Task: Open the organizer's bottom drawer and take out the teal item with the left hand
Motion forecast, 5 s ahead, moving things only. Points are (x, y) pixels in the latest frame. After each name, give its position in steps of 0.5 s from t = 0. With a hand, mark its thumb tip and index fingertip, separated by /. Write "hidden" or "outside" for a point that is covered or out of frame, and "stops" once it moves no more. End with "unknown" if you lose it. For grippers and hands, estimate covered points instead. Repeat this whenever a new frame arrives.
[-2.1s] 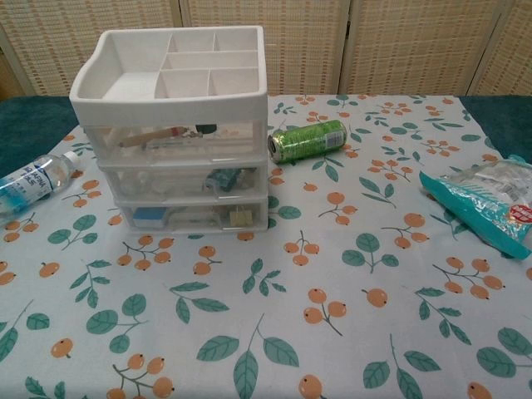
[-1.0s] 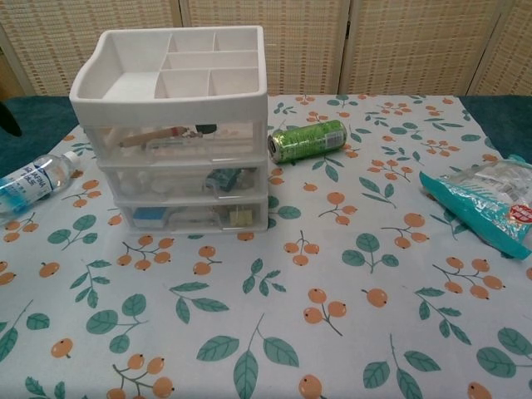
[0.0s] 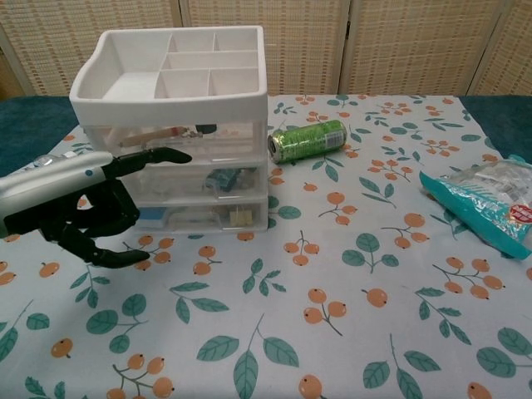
white plastic organizer: (177, 126) (177, 126) (177, 126) (177, 126) (177, 126) (179, 125) (182, 124) (186, 124) (187, 125) (188, 127) (189, 131)
clear plastic drawer: (187, 175) (187, 175) (187, 175) (187, 175) (187, 175) (189, 175) (192, 174) (195, 173) (196, 175) (196, 182) (197, 190)
teal patterned toy car: (223, 179) (223, 179) (223, 179) (223, 179) (223, 179) (225, 178) (228, 176) (232, 175) (234, 177) (234, 184) (235, 190)
dark green plastic cap: (248, 165) (248, 165) (248, 165) (248, 165) (248, 165) (249, 164) (251, 162) (254, 161) (255, 162) (256, 167) (257, 173)
left robot hand: (148, 255)/(190, 159) (174, 285)/(209, 198) (187, 265)/(206, 191) (196, 259)/(206, 191) (205, 257)/(210, 192) (215, 257)/(215, 191) (219, 248)/(219, 191) (221, 241)/(223, 191) (221, 241)/(225, 194) (218, 254)/(226, 203) (215, 268)/(225, 211)

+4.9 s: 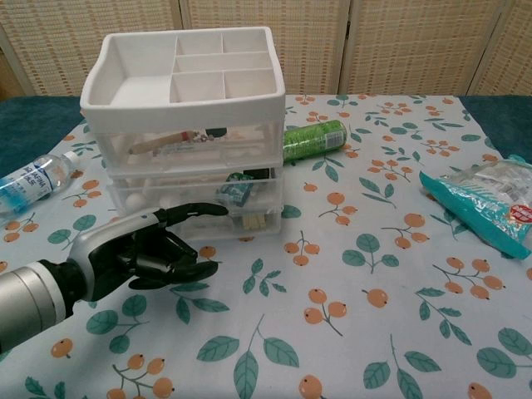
clear plastic drawer: (197, 190) (197, 190) (197, 190) (197, 190) (197, 190) (197, 190) (196, 199) (197, 205) (197, 210) (196, 216) (196, 221)
teal patterned toy car: (235, 190) (235, 190) (235, 190) (235, 190) (235, 190) (235, 190) (235, 200) (237, 208) (239, 215) (239, 223) (239, 228)
dark green plastic cap: (257, 173) (257, 173) (257, 173) (257, 173) (257, 173) (257, 174) (257, 183) (259, 190) (260, 196) (261, 203) (262, 208)
left robot hand: (217, 265)/(227, 211) (207, 278)/(215, 209) (185, 270)/(206, 196) (155, 253)/(182, 178) (148, 250)/(173, 181) (154, 254)/(178, 196) (151, 259)/(174, 210) (150, 266)/(174, 219) (147, 275)/(173, 228) (142, 287)/(171, 238) (140, 297)/(171, 245)

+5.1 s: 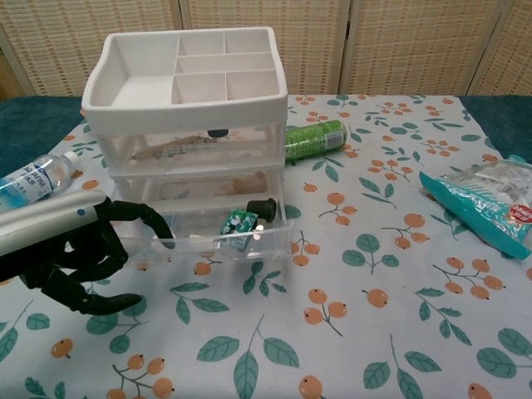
teal patterned toy car: (239, 229) (238, 234) (237, 237) (237, 237) (237, 237) (237, 237) (235, 236) (230, 235) stops
left robot hand: (140, 298)/(171, 247) (137, 305)/(169, 253) (135, 310)/(171, 252) (131, 305)/(173, 237) (124, 275)/(165, 213) (133, 212)/(168, 171) (155, 199)/(190, 166) (177, 218)/(218, 189) (190, 231)/(235, 205) (192, 222)/(242, 202) (170, 205)/(250, 198)

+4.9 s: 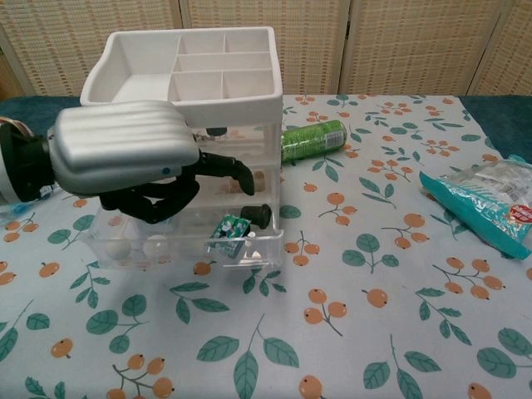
teal patterned toy car: (230, 235) (230, 235) (230, 235) (228, 236) (209, 229) (190, 218) (176, 216) stops
dark green plastic cap: (257, 216) (257, 216) (257, 216) (257, 216) (250, 222) stops
left robot hand: (172, 202)/(251, 194) (164, 218)/(246, 215) (171, 226)/(250, 220) (172, 230)/(243, 231) (160, 220)/(223, 225) (142, 209)/(199, 213) (136, 201)/(185, 207) (169, 199)/(205, 186) (162, 218)/(203, 187) (153, 219)/(196, 192) (148, 222)/(193, 198)

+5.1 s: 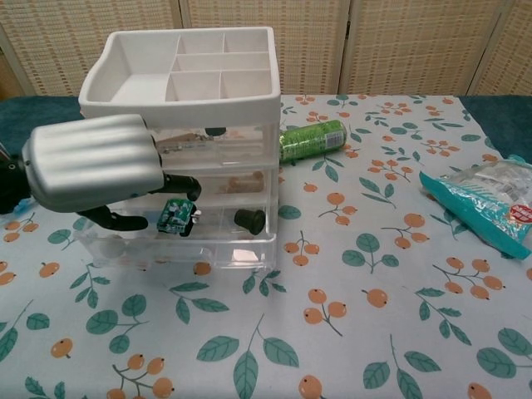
teal patterned toy car: (178, 217) (178, 217) (177, 217) (174, 217) (173, 212) (167, 196) (126, 175) (49, 165) (7, 205) (15, 251) (31, 270)
left robot hand: (147, 223)/(192, 199) (151, 224)/(198, 202) (156, 227)/(195, 209) (159, 226)/(191, 212) (158, 222)/(190, 207) (152, 209)/(183, 189) (112, 190)/(140, 165) (36, 180)/(60, 152) (0, 221)/(15, 195) (5, 263)/(30, 228) (12, 278)/(48, 230)

